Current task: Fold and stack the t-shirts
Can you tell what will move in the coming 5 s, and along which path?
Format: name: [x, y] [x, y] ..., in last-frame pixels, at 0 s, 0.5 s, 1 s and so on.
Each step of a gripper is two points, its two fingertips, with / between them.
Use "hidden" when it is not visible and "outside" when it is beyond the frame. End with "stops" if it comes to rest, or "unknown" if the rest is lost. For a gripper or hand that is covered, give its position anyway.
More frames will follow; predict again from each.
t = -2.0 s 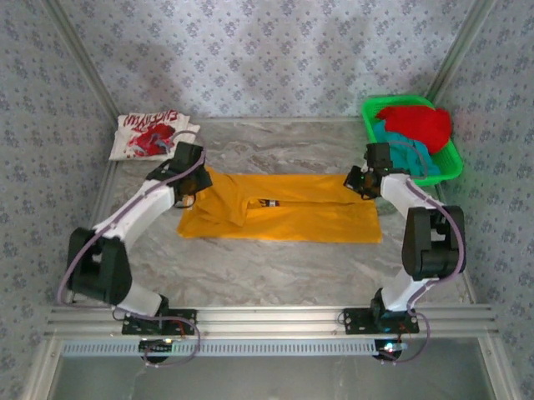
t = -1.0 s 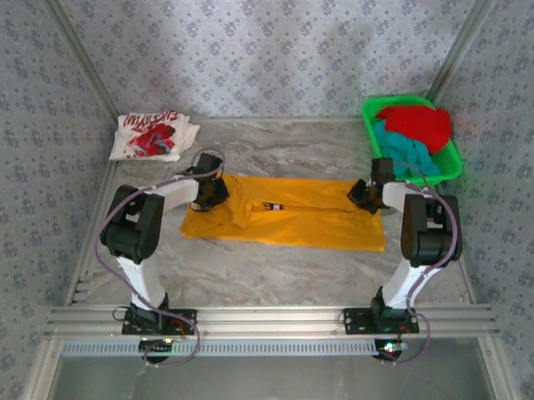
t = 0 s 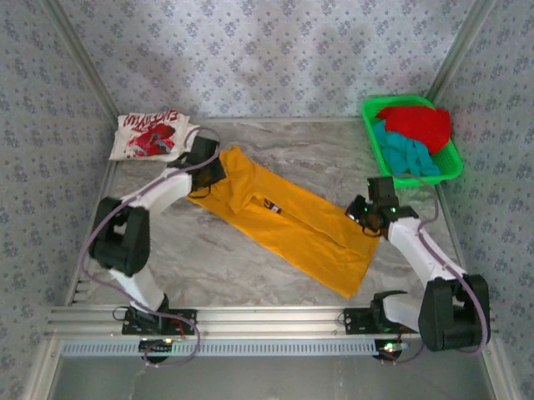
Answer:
orange t-shirt: [287, 223] [287, 223] [280, 218] [270, 223] stops
robot's left gripper: [215, 174]/[215, 174] [212, 199]/[212, 199] [222, 171]/[222, 171] [226, 142]/[226, 142] [221, 161]/[224, 159] [230, 142]/[236, 139] [226, 148]/[235, 146] [222, 147]/[232, 145] [225, 149]/[225, 149] [209, 145]/[209, 145] [201, 156]/[210, 153]
robot's right gripper: [352, 212]/[353, 212] [319, 202]/[319, 202] [315, 210]/[315, 210] [292, 223]/[293, 224] [276, 169]/[277, 169] [275, 186]/[275, 186] [274, 185]/[275, 185] stops

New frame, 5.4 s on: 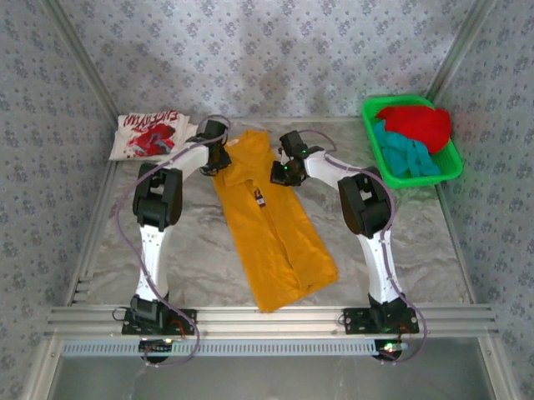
orange t-shirt: [270, 222] [268, 204] [271, 202] [274, 200] [277, 193] [279, 186] stops
robot's left gripper: [216, 166]/[220, 164] [241, 139]/[246, 137] [224, 145]/[237, 140] [246, 200]/[248, 200] [259, 181]/[261, 181] [232, 177]/[242, 176] [230, 227]/[243, 225] [242, 244]/[256, 242] [244, 246]/[257, 243] [244, 248]/[255, 245] [254, 258]/[263, 256]
robot's right gripper: [274, 181]/[275, 182] [288, 175]/[288, 175] [293, 172]/[295, 173] [295, 216]/[296, 216] [294, 196]/[295, 196] [297, 193]/[300, 194] [326, 227]/[335, 233] [323, 237]/[332, 242] [315, 235]/[322, 239] stops

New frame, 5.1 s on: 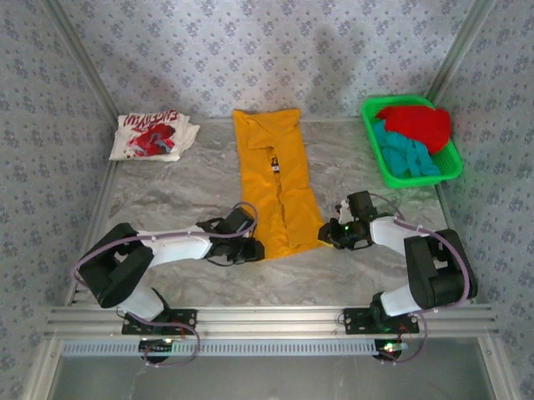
orange t-shirt: [279, 186] [278, 186] [276, 185] [275, 184] [274, 186] [274, 184] [274, 178] [275, 176] [275, 174] stops
robot's left gripper: [254, 258]/[262, 256] [255, 254]/[255, 254] [250, 254]/[250, 254] [243, 253]/[243, 253] [239, 267]/[239, 267] [234, 231]/[234, 231] [234, 216]/[234, 216] [235, 212]/[235, 212] [240, 189]/[240, 189] [231, 166]/[247, 164] [245, 189]/[249, 189]
robot's right gripper: [317, 238]/[322, 241] [320, 229]/[330, 235] [310, 238]/[319, 243] [311, 239]/[312, 239] [311, 265]/[311, 265] [306, 232]/[307, 232] [309, 214]/[309, 214] [310, 208]/[310, 208] [309, 190]/[310, 190] [302, 164]/[311, 168] [303, 183]/[305, 184]

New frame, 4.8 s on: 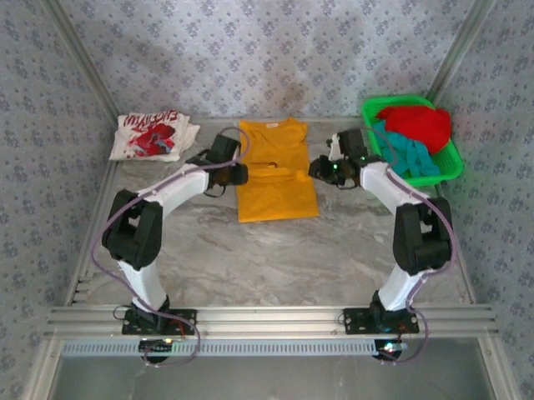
orange t-shirt: [275, 172] [275, 168] [275, 166] [275, 166] [279, 188] [281, 197] [281, 197] [281, 197] [281, 197] [282, 198] [284, 206]
robot's left gripper: [232, 176]/[243, 175] [246, 177]/[252, 177] [242, 159]/[248, 158] [243, 181]/[248, 180] [246, 209]/[252, 208] [231, 214]/[243, 210] [234, 255]/[247, 251] [242, 247]/[254, 244] [246, 243]/[249, 242] [245, 241]/[245, 241] [247, 254]/[247, 254]
robot's right gripper: [309, 172]/[315, 174] [296, 176]/[298, 176] [307, 162]/[309, 163] [293, 173]/[294, 173] [302, 211]/[303, 211] [309, 206]/[317, 210] [316, 240]/[326, 246] [315, 239]/[326, 246] [316, 242]/[326, 249] [314, 236]/[315, 236] [322, 248]/[323, 249]

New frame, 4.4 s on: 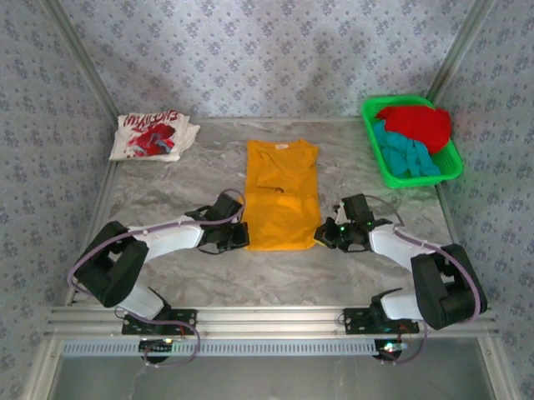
orange t-shirt: [281, 197] [284, 204] [285, 196] [285, 179] [285, 173] [285, 175] [287, 183] [287, 188] [279, 184] [258, 173] [238, 162]
robot's left gripper: [246, 242]/[246, 242] [247, 259]/[247, 259] [250, 191]/[250, 191] [253, 155]/[254, 155] [243, 127]/[257, 126] [247, 177]/[255, 174] [247, 198]/[258, 194] [245, 196]/[263, 190] [266, 188]/[278, 183] [265, 186]/[266, 186] [220, 146]/[221, 146]
robot's right gripper: [314, 238]/[314, 238] [321, 255]/[322, 255] [320, 198]/[321, 198] [321, 158]/[322, 159] [321, 140]/[327, 144] [293, 177]/[294, 177] [300, 195]/[301, 195] [301, 195]/[301, 196] [302, 195]/[302, 195] [298, 189]/[303, 193] [312, 153]/[322, 159]

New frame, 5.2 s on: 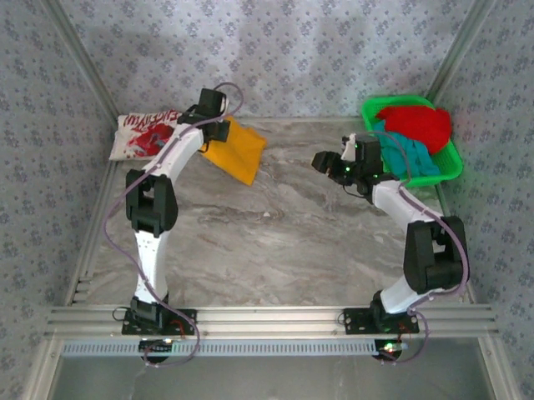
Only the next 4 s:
orange t-shirt: [232, 150] [199, 131] [169, 120] [154, 127] [152, 135] stops
robot's left gripper: [215, 129]/[216, 130] [177, 101]/[178, 101] [151, 103]/[152, 103] [113, 118]/[134, 117] [84, 156]/[114, 144] [149, 206]/[178, 201] [150, 198]/[179, 196] [156, 193]/[185, 192] [154, 197]/[182, 195]
robot's right gripper: [312, 161]/[323, 167] [313, 169]/[323, 176] [315, 177]/[326, 184] [312, 181]/[324, 189] [317, 170]/[336, 175] [365, 191]/[392, 196] [360, 195]/[387, 197] [356, 191]/[385, 193] [356, 191]/[385, 192]

